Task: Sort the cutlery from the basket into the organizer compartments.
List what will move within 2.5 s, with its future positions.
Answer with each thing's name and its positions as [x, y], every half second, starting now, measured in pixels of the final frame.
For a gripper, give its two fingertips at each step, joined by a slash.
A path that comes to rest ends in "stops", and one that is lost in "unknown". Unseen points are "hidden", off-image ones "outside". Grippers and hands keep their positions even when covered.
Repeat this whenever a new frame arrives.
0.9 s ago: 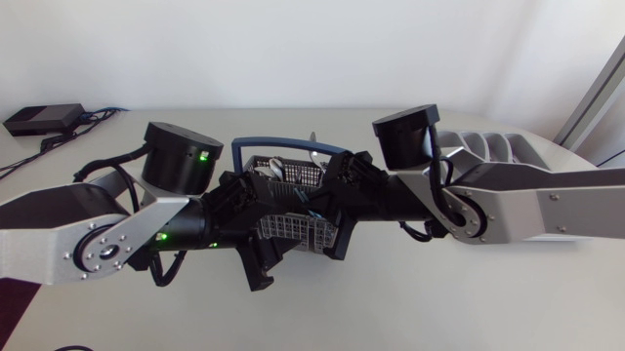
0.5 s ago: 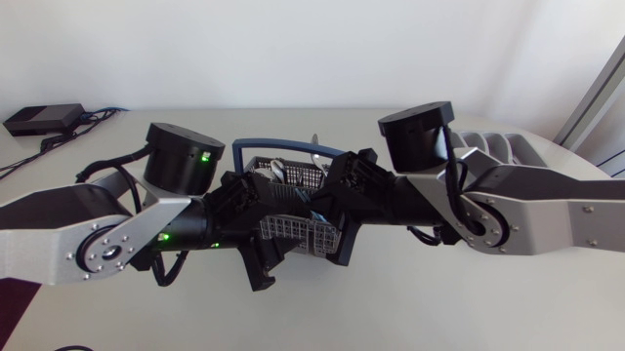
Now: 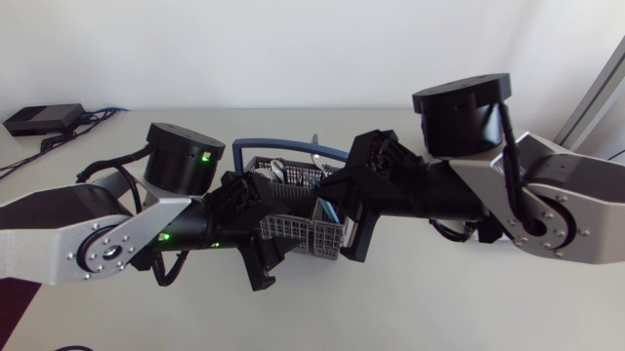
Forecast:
blue chopstick: [322, 200] [352, 156] [428, 168] [461, 177] [463, 183] [466, 190]
blue chopstick: [327, 202] [357, 161] [433, 171] [465, 179] [468, 186] [471, 192]
robot's left gripper: [289, 218]/[301, 252] [288, 218]/[301, 251] [286, 213]/[301, 247] [280, 207]/[296, 242] [273, 203]/[289, 238] [248, 195]/[267, 227]
robot's right gripper: [312, 192]/[312, 191] [347, 143]/[347, 143] [432, 150]/[432, 150] [481, 144]/[481, 144] [469, 161]/[469, 161] [457, 171]/[458, 171]

